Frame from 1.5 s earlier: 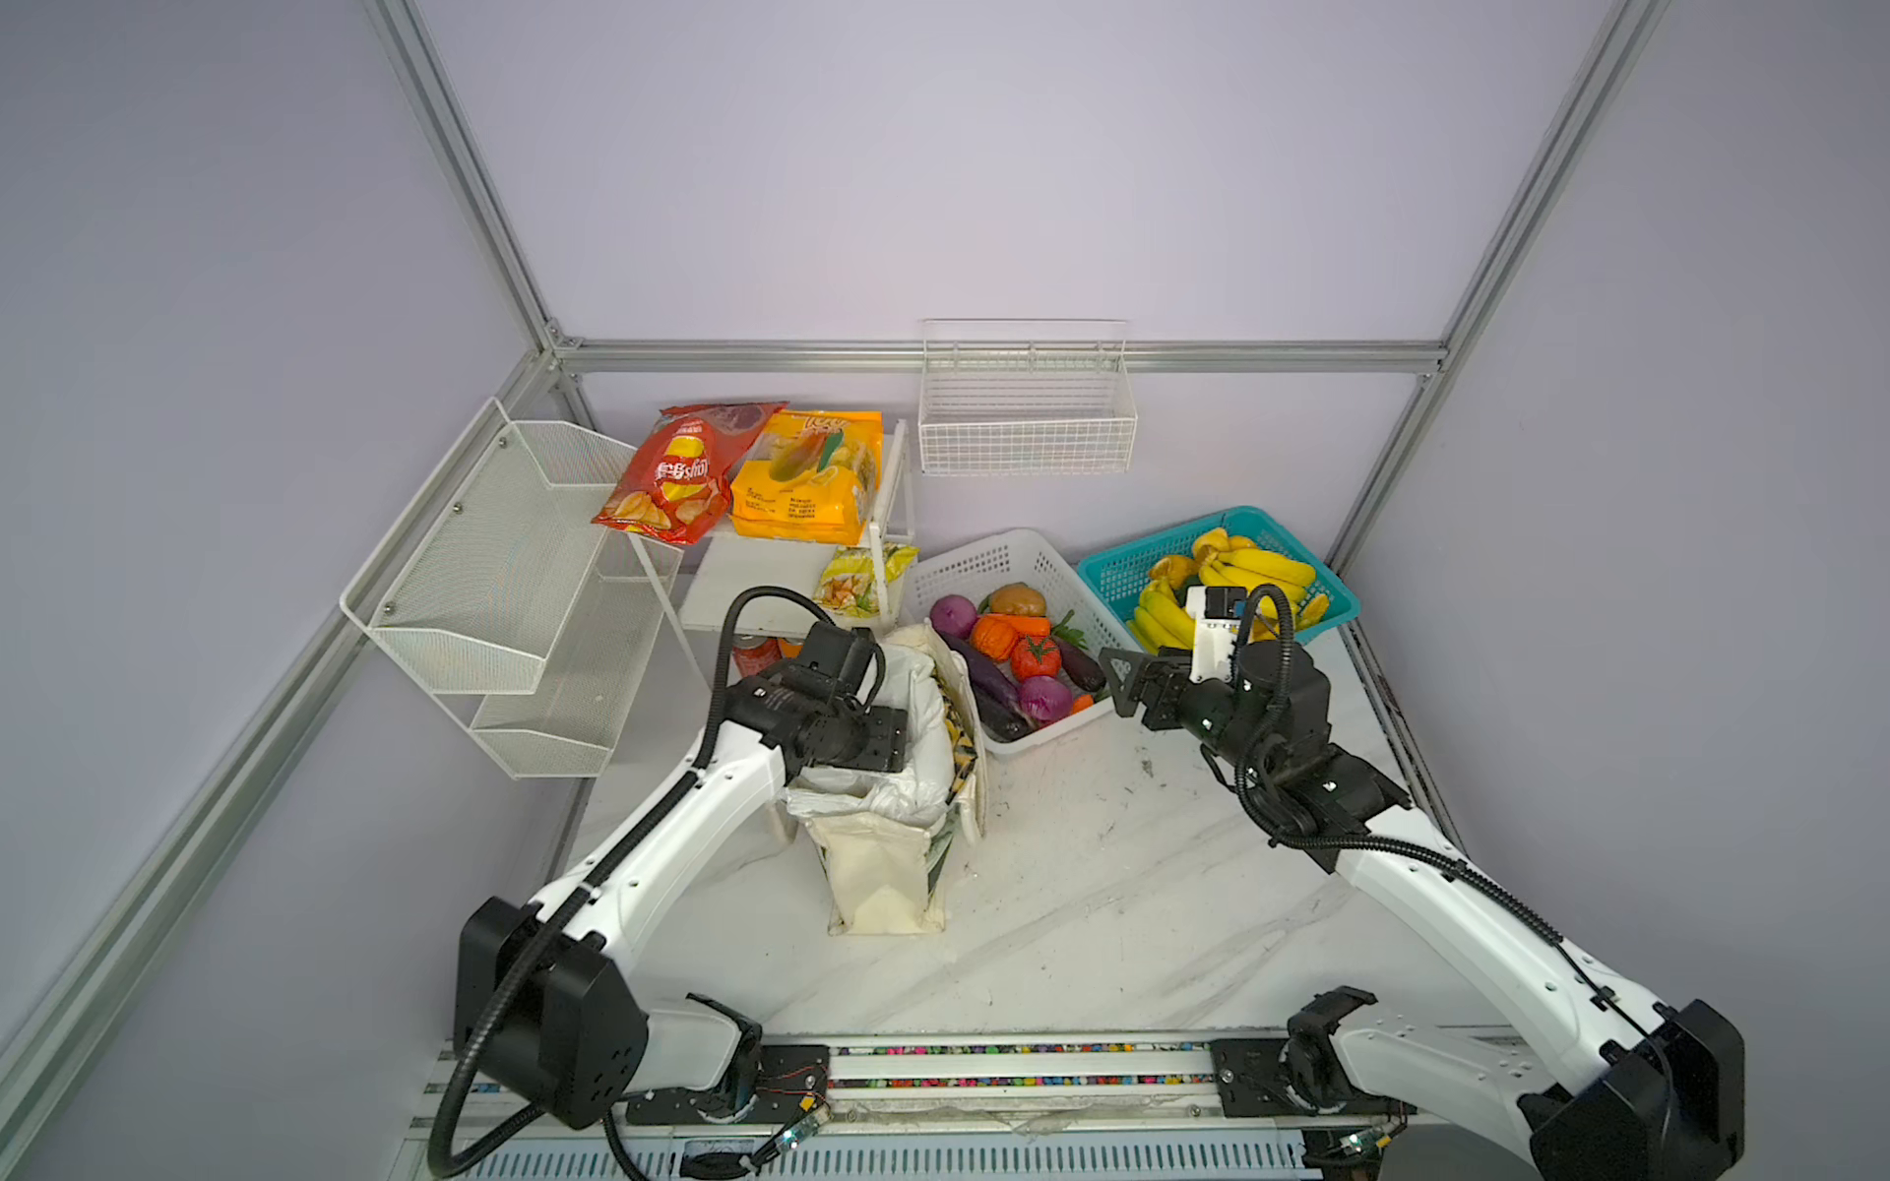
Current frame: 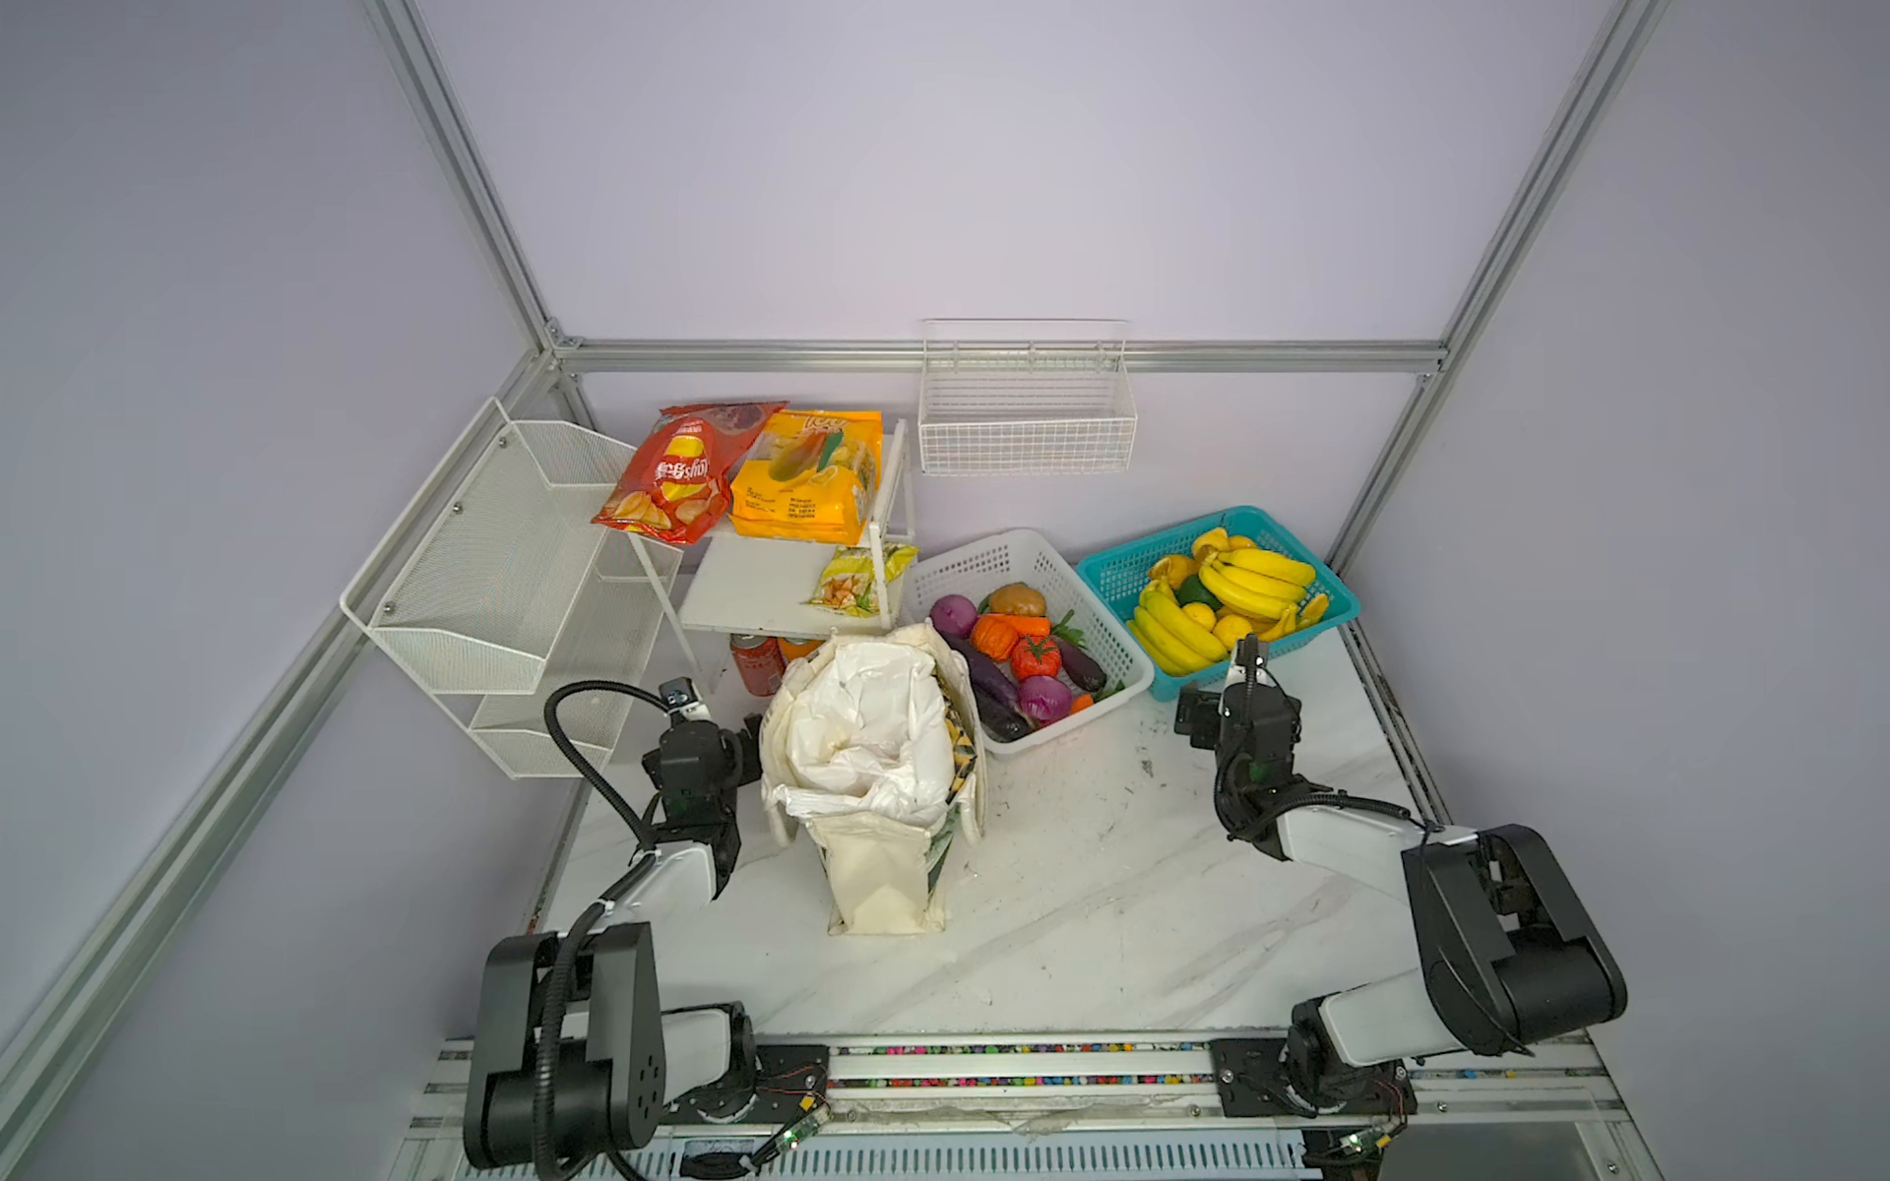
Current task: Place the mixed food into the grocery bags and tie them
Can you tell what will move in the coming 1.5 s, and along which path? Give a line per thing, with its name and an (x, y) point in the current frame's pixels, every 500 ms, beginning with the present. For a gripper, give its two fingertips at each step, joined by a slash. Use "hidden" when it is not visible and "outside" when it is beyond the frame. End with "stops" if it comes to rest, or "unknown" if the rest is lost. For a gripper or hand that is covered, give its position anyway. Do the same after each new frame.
robot's left gripper: (680, 742)/(753, 719) (716, 723)/(786, 716) (729, 733)/(798, 732) (729, 735)/(799, 733)

